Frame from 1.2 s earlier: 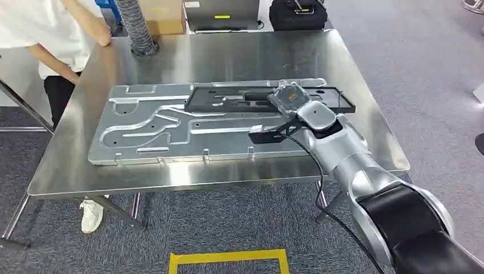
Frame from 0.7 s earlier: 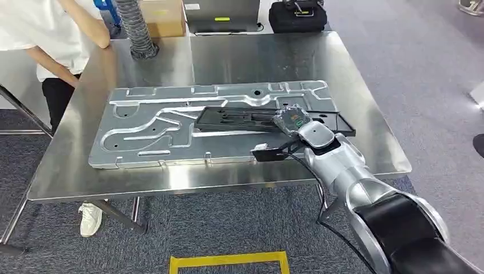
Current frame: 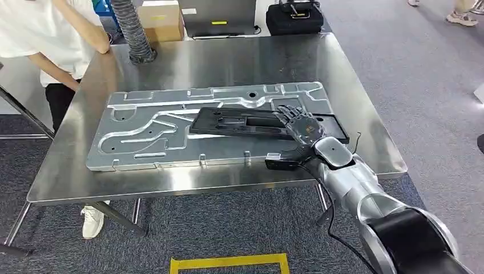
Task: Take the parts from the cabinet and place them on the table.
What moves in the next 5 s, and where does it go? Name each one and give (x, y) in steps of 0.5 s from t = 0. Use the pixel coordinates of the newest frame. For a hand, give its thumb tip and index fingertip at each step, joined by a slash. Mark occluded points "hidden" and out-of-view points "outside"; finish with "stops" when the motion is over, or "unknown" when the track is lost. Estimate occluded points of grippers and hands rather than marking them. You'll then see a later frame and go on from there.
black plastic panel: (268, 124) (281, 125) (281, 122) (280, 118) (278, 110) (274, 95) (258, 79) (255, 66) (253, 54) (253, 47) (253, 40)
right robot hand: (282, 134)/(275, 113) (296, 94)/(318, 36) (341, 162)/(364, 117) (387, 231)/(410, 197) (414, 272)/(437, 245) outside outside outside outside outside outside

